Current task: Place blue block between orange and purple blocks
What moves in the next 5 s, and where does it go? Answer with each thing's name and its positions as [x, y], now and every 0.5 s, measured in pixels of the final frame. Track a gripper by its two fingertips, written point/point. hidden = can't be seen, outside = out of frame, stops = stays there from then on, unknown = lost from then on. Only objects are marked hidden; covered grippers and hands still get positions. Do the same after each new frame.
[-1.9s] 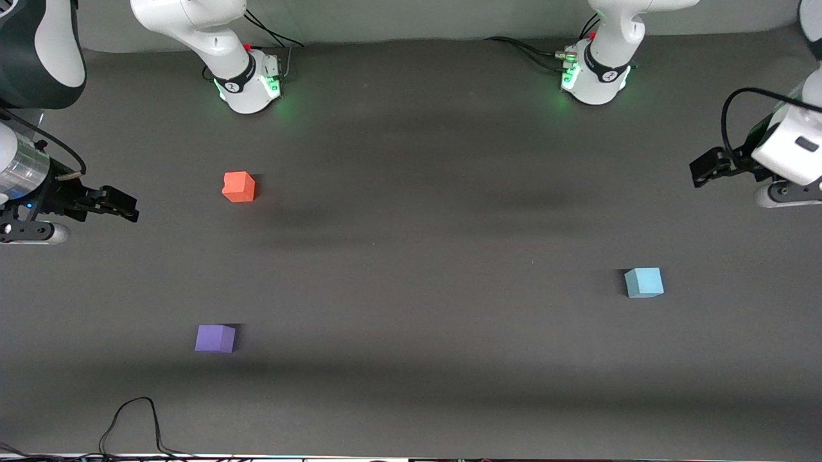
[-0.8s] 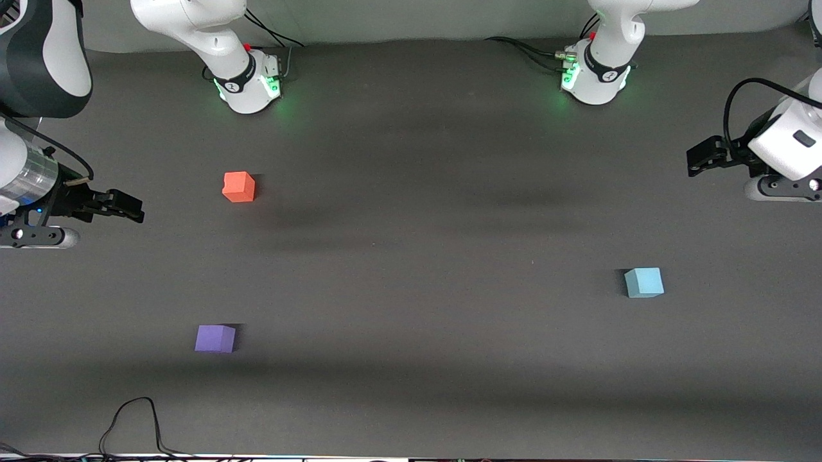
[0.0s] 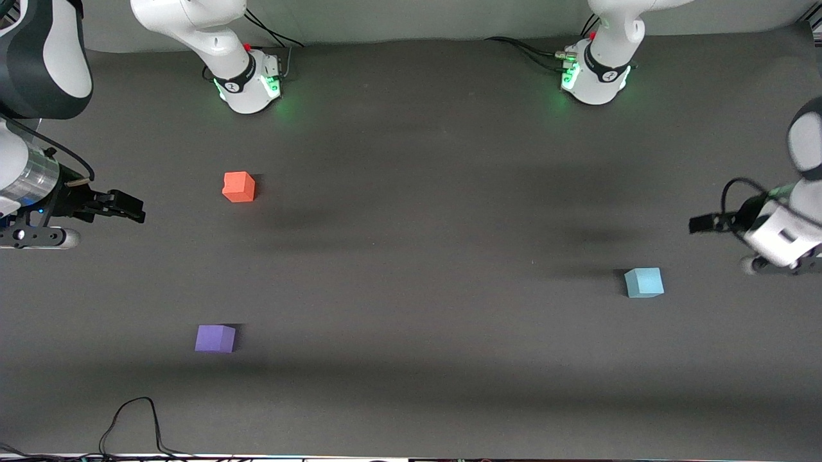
light blue block: [643, 282] [643, 282] [644, 282] [653, 278] [714, 219] [680, 195] hidden hidden [383, 244] hidden [383, 244]
robot's left gripper: [694, 228]/[740, 226] [647, 273]/[684, 272] [631, 283]/[666, 283] [641, 283]/[663, 283] [708, 222]/[736, 221] [695, 190]/[722, 188] [488, 221]/[513, 214] [386, 239]/[406, 234] [374, 248]/[392, 244] [368, 251]/[401, 243] [435, 276]/[475, 262]
robot's right gripper: [95, 217]/[141, 218] [96, 217]/[142, 218] [96, 217]/[142, 218] [96, 217]/[142, 218] [97, 217]/[143, 218] [98, 217]/[144, 217] [99, 217]/[145, 217] [100, 217]/[145, 218] [105, 219]/[150, 219] [114, 220]/[158, 219] [209, 221]/[253, 212]

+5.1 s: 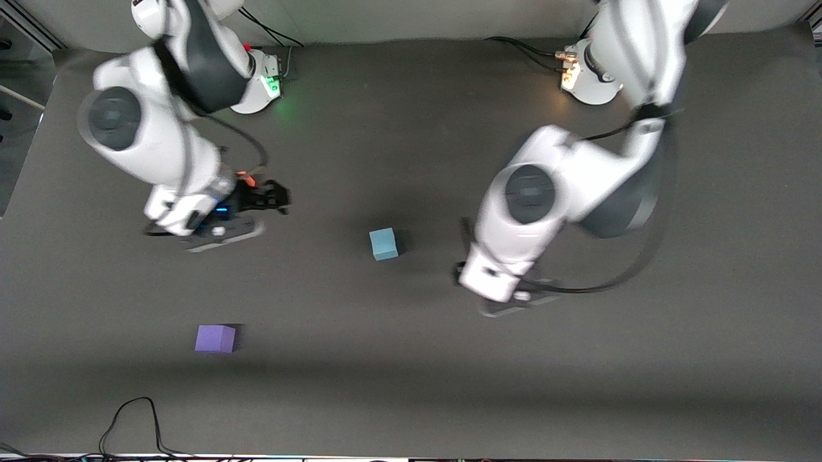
light blue block: [383, 244] [383, 244] [383, 244] [383, 244] [383, 244] [346, 250] [245, 250] [214, 254] [230, 258] stops
robot's left gripper: [470, 282]/[513, 269] [614, 265]/[661, 257] [695, 220]/[747, 210] [727, 216]/[782, 207] [729, 195]/[787, 189] [712, 192]/[767, 188] [714, 191]/[769, 185] [715, 196]/[770, 189] [703, 199]/[758, 193] stops
robot's right gripper: [241, 222]/[283, 211] [358, 227]/[394, 216] [364, 246]/[397, 238] [364, 251]/[396, 244] [371, 250]/[393, 246] [347, 253]/[367, 250] [217, 256]/[239, 254] [200, 258]/[220, 257] [219, 262]/[238, 261] [223, 263]/[243, 261] [208, 265]/[240, 263]

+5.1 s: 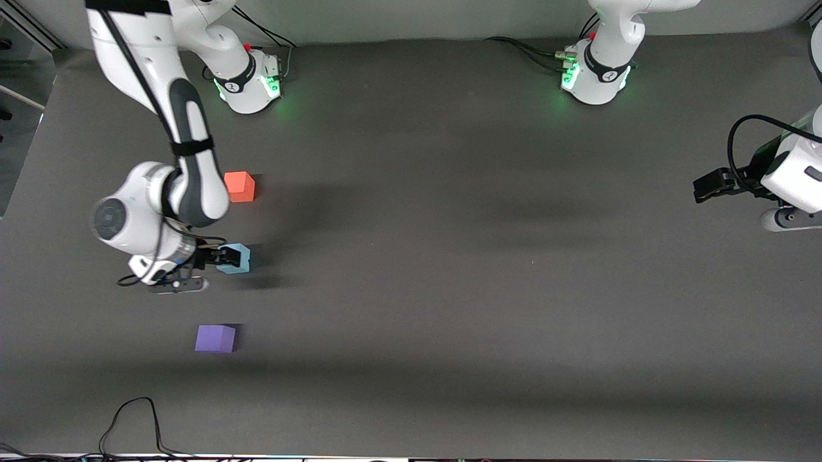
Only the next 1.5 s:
robot's right gripper: [204, 265]/[237, 263] [141, 244]/[179, 235] [122, 221]/[166, 208] [125, 220]/[169, 210]

